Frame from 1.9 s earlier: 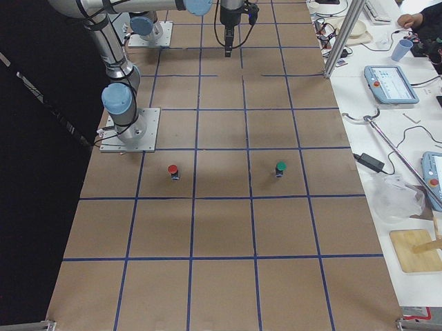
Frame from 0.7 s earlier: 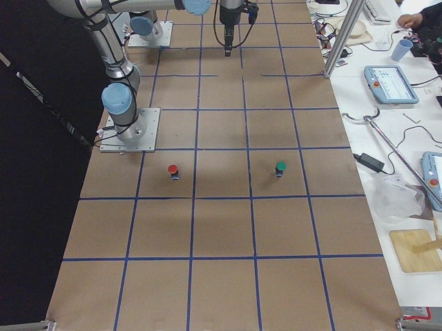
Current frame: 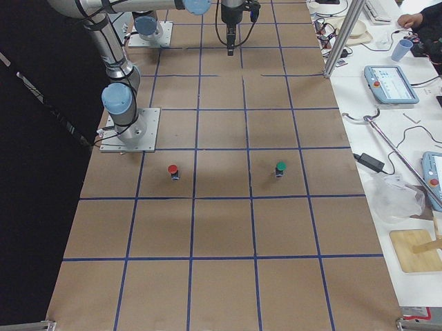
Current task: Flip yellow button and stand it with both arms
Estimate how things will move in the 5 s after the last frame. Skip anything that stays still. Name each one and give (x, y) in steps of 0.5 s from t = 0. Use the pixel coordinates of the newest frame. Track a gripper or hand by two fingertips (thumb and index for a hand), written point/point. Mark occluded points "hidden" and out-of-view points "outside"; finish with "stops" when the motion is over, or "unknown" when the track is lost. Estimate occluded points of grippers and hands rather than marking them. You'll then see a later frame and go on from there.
robot's left gripper: outside outside outside outside outside outside outside/(232, 0) outside/(232, 3) (236, 3)/(227, 8) stops
robot's right gripper: (231, 42)/(230, 55) (232, 42)/(231, 55) (232, 38)/(228, 52) (231, 39)/(230, 54) (232, 41)/(231, 56) (233, 48)/(233, 61) (233, 51)/(232, 64) (232, 49)/(232, 63) stops

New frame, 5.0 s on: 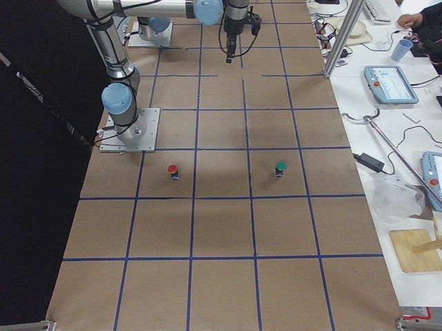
robot's left gripper: (236, 7)/(228, 11) (237, 7)/(228, 12) (236, 7)/(228, 11) (235, 7)/(228, 11) (234, 8)/(230, 10) (232, 6)/(228, 7) (230, 7)/(226, 7) (235, 6)/(232, 2) (231, 0)/outside outside outside
robot's right gripper: (229, 49)/(228, 63) (229, 48)/(228, 63) (228, 49)/(228, 63) (229, 49)/(228, 63) (229, 48)/(228, 62) (229, 48)/(228, 62) (233, 46)/(231, 62) (239, 46)/(234, 63) (246, 30)/(233, 48) (249, 15)/(228, 25) (246, 7)/(224, 12)

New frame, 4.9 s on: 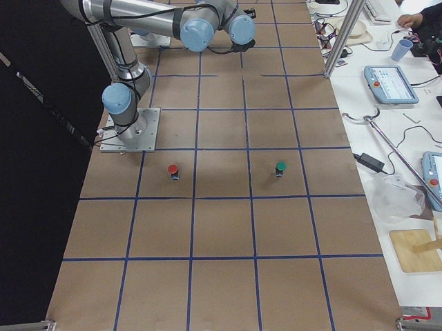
robot's left gripper: outside outside outside outside outside outside outside outside outside (236, 2)/outside (242, 6)/outside
robot's right gripper: (244, 11)/(223, 17) outside/(225, 5) outside/(223, 4) outside/(220, 3) outside/(219, 2) outside/(220, 1) outside/(220, 0) outside outside outside (233, 12)/(223, 15)

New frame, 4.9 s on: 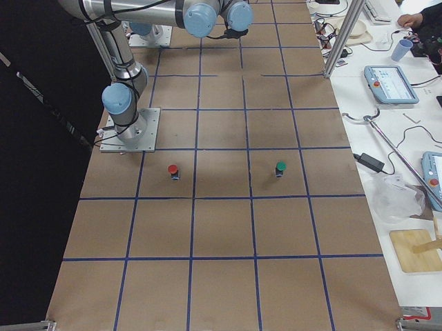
yellow push button: hidden hidden hidden (232, 105) (238, 116) (245, 128) (250, 137) (255, 146) (251, 150) (246, 153) (242, 157)
human hand: (405, 27)/(399, 24) (402, 13)/(398, 10) (400, 4)/(396, 1) outside outside outside outside outside outside outside outside
robot's left gripper: (239, 2)/outside (249, 12)/(248, 0) (247, 9)/(248, 11) outside outside outside stops
robot's right gripper: (232, 6)/(223, 9) (232, 28)/(223, 32) (232, 54)/(225, 60) (233, 89)/(230, 98) (242, 113)/(245, 121) (251, 133)/(258, 139) (252, 139)/(260, 143) (252, 143)/(262, 146) (248, 145)/(257, 147) (243, 150)/(253, 151) (237, 156)/(246, 157)

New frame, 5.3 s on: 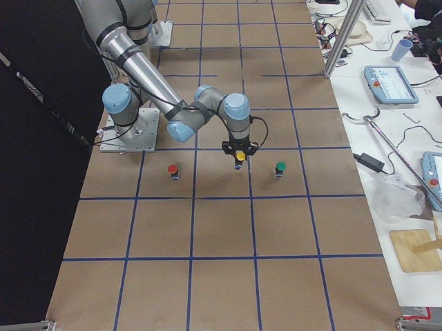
yellow push button: (240, 160) (238, 163) (236, 166) (235, 166) stops
human hand: outside outside (386, 7)/(381, 2) outside outside outside outside outside outside outside (380, 9)/(372, 5)
robot's right gripper: (236, 159)/(245, 159) (234, 164)/(243, 165) (232, 165)/(241, 166) (231, 165)/(240, 165) (228, 164)/(243, 165) (226, 162)/(245, 164) (227, 159)/(247, 164) (228, 150)/(246, 159) (235, 132)/(242, 150) (244, 101)/(242, 116) (233, 61)/(228, 75)

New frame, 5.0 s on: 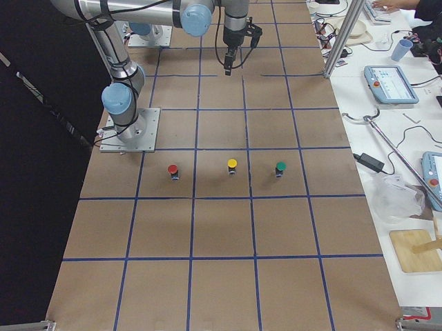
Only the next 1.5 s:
robot's right gripper: (233, 62)/(228, 75) (222, 49)/(218, 62) stops

